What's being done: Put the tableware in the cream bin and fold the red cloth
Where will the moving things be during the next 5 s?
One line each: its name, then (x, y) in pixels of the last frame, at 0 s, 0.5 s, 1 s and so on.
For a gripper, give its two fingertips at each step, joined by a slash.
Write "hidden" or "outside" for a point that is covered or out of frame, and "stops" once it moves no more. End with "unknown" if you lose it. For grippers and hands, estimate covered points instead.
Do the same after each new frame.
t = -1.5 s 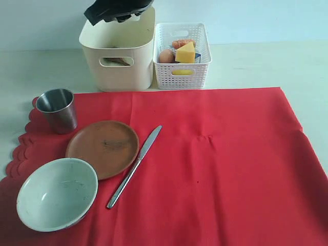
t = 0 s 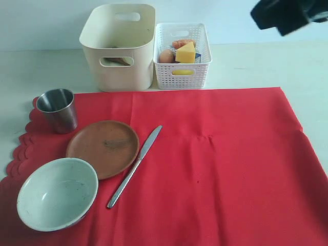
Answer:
robot's right gripper: (256, 19)/(257, 19) outside outside outside outside outside outside outside outside outside outside

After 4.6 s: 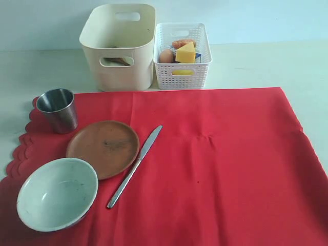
steel cup: (57, 111) (57, 111) (57, 111) (57, 111) (57, 111) (57, 102) (52, 41) (82, 7) (110, 35) (116, 54) (118, 60)
robot's left gripper: outside outside outside (21, 75)/(44, 83) (56, 93)/(74, 101) (70, 120)/(75, 122) (63, 51)/(66, 52) outside/(95, 1) (125, 32)/(127, 33) (138, 49)/(140, 50) (128, 32)/(145, 43)

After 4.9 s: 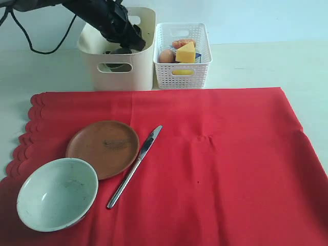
pale green bowl: (57, 195) (57, 195) (57, 195) (57, 195) (57, 195) (58, 194) (60, 189) (62, 185) (65, 165) (71, 84) (74, 14)
robot's left gripper: (129, 39)/(145, 50) outside/(138, 6) (87, 21)/(110, 26) (42, 104)/(66, 113) (32, 159)/(55, 170) (23, 167)/(47, 175) (36, 180)/(58, 187) (45, 191)/(51, 193) (48, 167)/(50, 168) (55, 81)/(57, 82) outside

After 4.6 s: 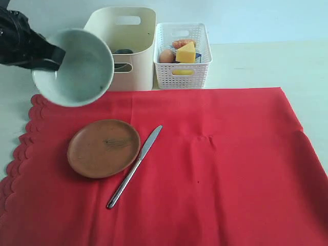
pale green bowl: (73, 68) (74, 0) (115, 16) (113, 25) (113, 34) (115, 42) (112, 42) stops
robot's left gripper: (56, 63)/(59, 63) outside (101, 16)/(103, 16) (108, 36)/(109, 36) (103, 47)/(105, 46) (97, 41)/(114, 35) (83, 4)/outside (78, 51)/(99, 49) (64, 101)/(86, 100) (61, 132)/(83, 130) (64, 142)/(85, 138)

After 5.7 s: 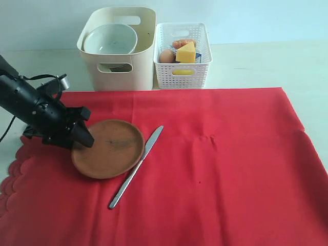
steel cup: (118, 61) (118, 61) (118, 61) (118, 61) (118, 61) (118, 61) (117, 64) (114, 65) (112, 66) (112, 66) hidden
pale green bowl: (111, 43) (111, 43) (111, 43) (111, 43) (111, 43) (111, 43) (109, 43) (115, 45) (130, 49) stops
brown plate: (108, 149) (115, 136) (112, 99) (101, 28) (100, 0) (109, 9) (116, 34) (117, 53) (114, 58) stops
robot's left gripper: (80, 151)/(95, 147) (86, 142)/(90, 141) (77, 88)/(81, 88) outside outside outside (94, 6)/(98, 8) outside/(101, 1) outside (77, 39)/(77, 39) (100, 81)/(100, 81)

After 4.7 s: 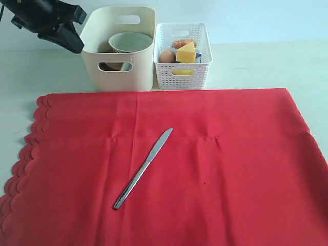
steel table knife: (143, 169) (143, 169) (143, 169) (143, 169) (143, 169) (143, 169) (141, 166) (135, 118) (130, 69) (120, 32) (103, 13)
robot's left gripper: (82, 51)/(82, 51) (112, 104)/(112, 104) (139, 137)/(139, 137) (138, 159)/(155, 170) (132, 166)/(150, 176) (136, 171)/(154, 182) (138, 174)/(144, 178) (138, 171)/(142, 174) (141, 113)/(146, 116) outside outside

